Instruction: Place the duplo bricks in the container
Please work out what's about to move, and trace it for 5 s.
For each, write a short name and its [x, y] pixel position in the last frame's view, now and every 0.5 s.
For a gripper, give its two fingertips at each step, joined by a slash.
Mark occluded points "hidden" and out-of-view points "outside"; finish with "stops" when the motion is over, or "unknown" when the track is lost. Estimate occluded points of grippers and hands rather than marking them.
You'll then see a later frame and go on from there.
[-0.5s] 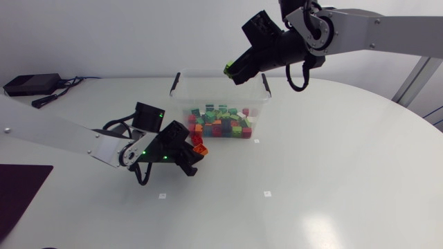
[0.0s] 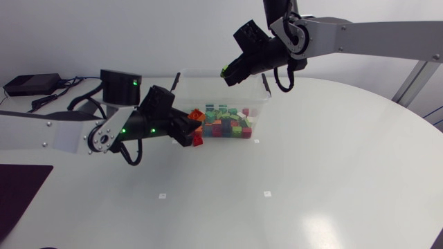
lime green duplo brick: [226, 71] [222, 88] [218, 104] [215, 114] stops
robot's left gripper: [194, 121]/[202, 126] [193, 76]/[201, 80] [194, 80]/[204, 84] [181, 81]/[203, 89] [161, 85]/[187, 94] [166, 123]/[188, 137] [176, 141]/[187, 161] [181, 145]/[191, 163] [185, 136]/[195, 154] [191, 141]/[200, 157] [193, 140]/[201, 154]
robot's right gripper: [224, 77]/[228, 74] [219, 88]/[235, 76] [225, 84]/[246, 67] [231, 98]/[252, 80] [225, 115]/[247, 95] [226, 135]/[247, 113] [228, 137]/[249, 115] [230, 136]/[251, 114] stops

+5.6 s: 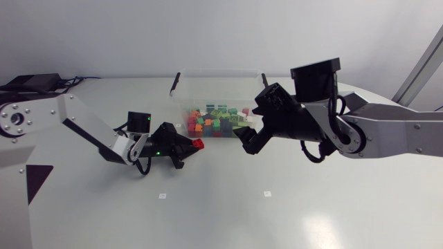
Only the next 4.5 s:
red duplo brick: [198, 145] [180, 128] [184, 91] [201, 84] [206, 112] stops
robot's left gripper: [196, 145]/[199, 151] [174, 134]/[178, 141] [179, 85]/[185, 91] [196, 81]/[203, 86] [181, 67]/[200, 81] [132, 44]/[160, 59] [80, 53]/[117, 68] [42, 81]/[86, 96] [35, 114]/[81, 127] [44, 138]/[87, 145]
robot's right gripper: [232, 135]/[253, 115] [232, 135]/[253, 115] [235, 128]/[257, 107] [246, 130]/[269, 108] [275, 118]/[303, 96] [317, 113]/[354, 94] [346, 117]/[391, 100] [361, 128]/[410, 113] [362, 148]/[412, 136] [353, 153]/[397, 146]

